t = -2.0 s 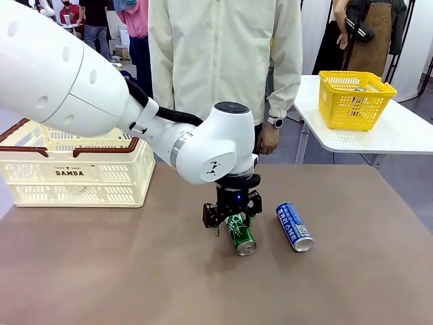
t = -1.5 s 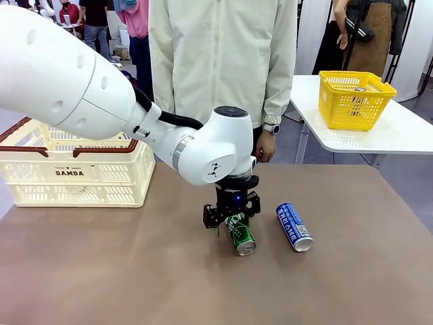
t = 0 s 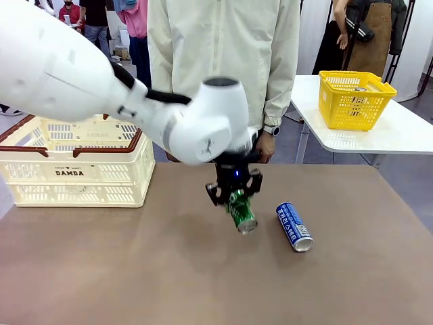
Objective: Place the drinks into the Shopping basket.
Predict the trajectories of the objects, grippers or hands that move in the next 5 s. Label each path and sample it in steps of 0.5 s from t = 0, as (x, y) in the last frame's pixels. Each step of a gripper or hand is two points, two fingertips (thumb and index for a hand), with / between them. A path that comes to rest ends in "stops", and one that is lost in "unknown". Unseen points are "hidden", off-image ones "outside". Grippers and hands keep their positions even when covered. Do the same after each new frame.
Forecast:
green soda can: (241, 211) (226, 201) (210, 191) (206, 176) (133, 133) (75, 105) (71, 111) (82, 126) (91, 145) (96, 159) (99, 166)
robot's left gripper: (247, 209)/(228, 215) (242, 186)/(219, 185) (233, 191)/(213, 183) (232, 183)/(211, 177) (137, 98)/(117, 101) (81, 101)/(62, 106) (83, 105)/(64, 110) (100, 122)/(83, 124) (107, 144)/(91, 146) (113, 161)/(98, 162) (115, 167)/(100, 168)

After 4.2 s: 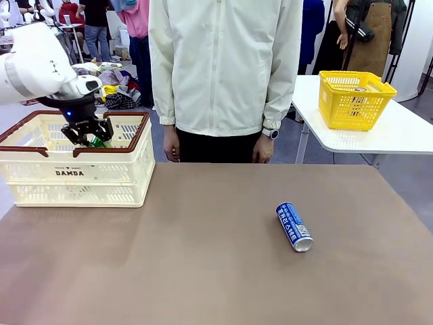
green soda can: (93, 152) (98, 164) (99, 166) (106, 165) (114, 165) (116, 165) (120, 165) stops
hand on the right: (254, 159)/(257, 164) (253, 159)/(257, 163) (253, 158)/(256, 163) (253, 158)/(257, 163) (253, 158)/(256, 163) (253, 158)/(257, 163) (254, 158)/(257, 162) (254, 155)/(257, 160) (252, 152)/(255, 157) (253, 148)/(256, 154) (257, 144)/(260, 150)
robot's left gripper: (109, 151)/(94, 152) (115, 166)/(100, 167) (116, 165)/(101, 166) (117, 161)/(102, 163) (118, 158)/(94, 160) (111, 139)/(85, 141) (91, 90)/(69, 103) (26, 74)/(36, 110) (19, 86)/(36, 125) (16, 80)/(33, 120) (16, 82)/(33, 121)

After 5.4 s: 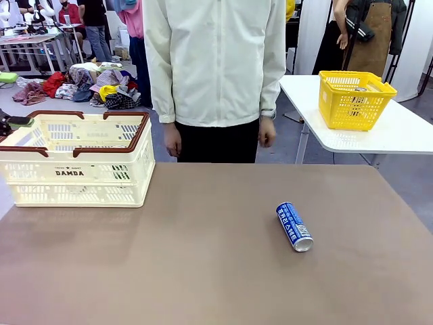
blue Pocari Sweat can: (357, 106) (357, 106) (357, 106) (358, 85) (345, 75) (275, 127) (242, 148) (227, 212) (222, 219) stops
hand on the left: (179, 152)/(177, 157) (189, 154)/(186, 160) (199, 157)/(195, 162) (195, 157)/(191, 162) (188, 157)/(184, 162) (178, 155)/(177, 160) (175, 155)/(175, 160) (173, 147)/(172, 152) (171, 146)/(170, 150) (186, 152)/(184, 157) (192, 154)/(190, 159)
hand on the right: (260, 141)/(264, 147) (303, 118)/(309, 120) (345, 95)/(355, 93) (351, 73)/(367, 68) (336, 65)/(356, 60) (267, 109)/(284, 116) (236, 129)/(248, 139) (220, 188)/(231, 207) (221, 188)/(243, 204) (257, 160)/(264, 168) (271, 155)/(274, 159)
robot's right gripper: outside outside (370, 186)/(338, 168) (338, 197)/(305, 191) (326, 204)/(293, 201) (314, 229)/(283, 228) (373, 186)/(344, 167) outside outside (411, 196)/(379, 175) (321, 214)/(288, 212)

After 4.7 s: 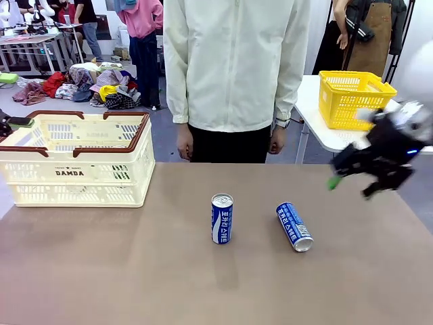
blue Pocari Sweat can: (294, 227) (294, 227) (294, 227) (294, 227) (294, 227) (295, 226) (296, 225) (306, 219) (335, 195) (325, 171) (273, 164)
hand on the left: (191, 154)/(189, 160) (193, 153)/(191, 158) (188, 151)/(186, 156) (183, 151)/(181, 155) (178, 151)/(177, 156) (178, 153)/(176, 158) (178, 155)/(176, 161) stops
hand on the right: (271, 149)/(272, 154) (271, 159)/(276, 163) (270, 153)/(272, 158) (263, 152)/(265, 157) (254, 152)/(257, 157) (253, 153)/(256, 158) (252, 154)/(255, 159) (253, 156)/(256, 161) stops
robot's right gripper: (368, 198)/(334, 185) (311, 216)/(279, 218) (309, 214)/(278, 218) (314, 227)/(284, 232) (310, 228)/(280, 233) (303, 228)/(281, 232) (298, 231)/(286, 233) (298, 233)/(286, 234) (340, 201)/(323, 201) (348, 195)/(331, 196) (330, 194)/(312, 193)

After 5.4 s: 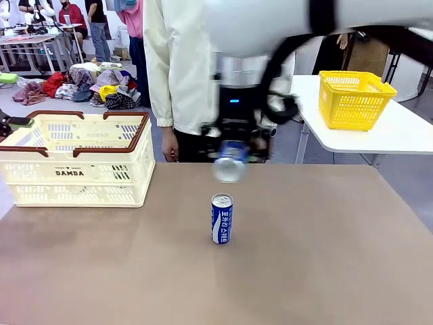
blue Pocari Sweat can: (232, 158) (153, 194) (154, 198) (164, 221) (166, 227) (170, 233) stops
robot's right gripper: (233, 175)/(217, 173) (165, 207)/(152, 204) (168, 209)/(155, 207) (175, 231)/(161, 231) (177, 235)/(164, 235) (186, 233)/(160, 234) (187, 224)/(156, 224) (204, 169)/(169, 165) (224, 150)/(187, 141) (215, 154)/(177, 146) (264, 112)/(227, 90)

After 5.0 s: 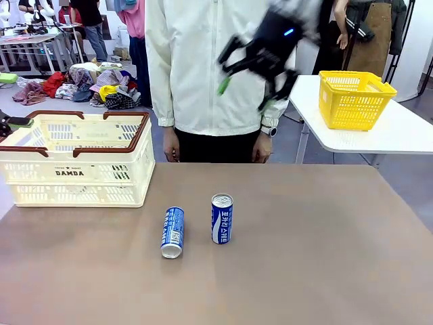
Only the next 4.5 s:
robot's left gripper: (16, 82)/(33, 122) (16, 82)/(33, 122) (16, 82)/(33, 122) (16, 82)/(33, 122) (25, 79)/(38, 120) (138, 87)/(116, 122) (160, 146)/(125, 157) (155, 149)/(120, 160) (166, 156)/(131, 167) (188, 208)/(150, 211)
robot's right gripper: (264, 112)/(227, 90) (369, 84)/(350, 35) (421, 107)/(421, 51) (417, 125)/(418, 71) (420, 123)/(421, 68) stops

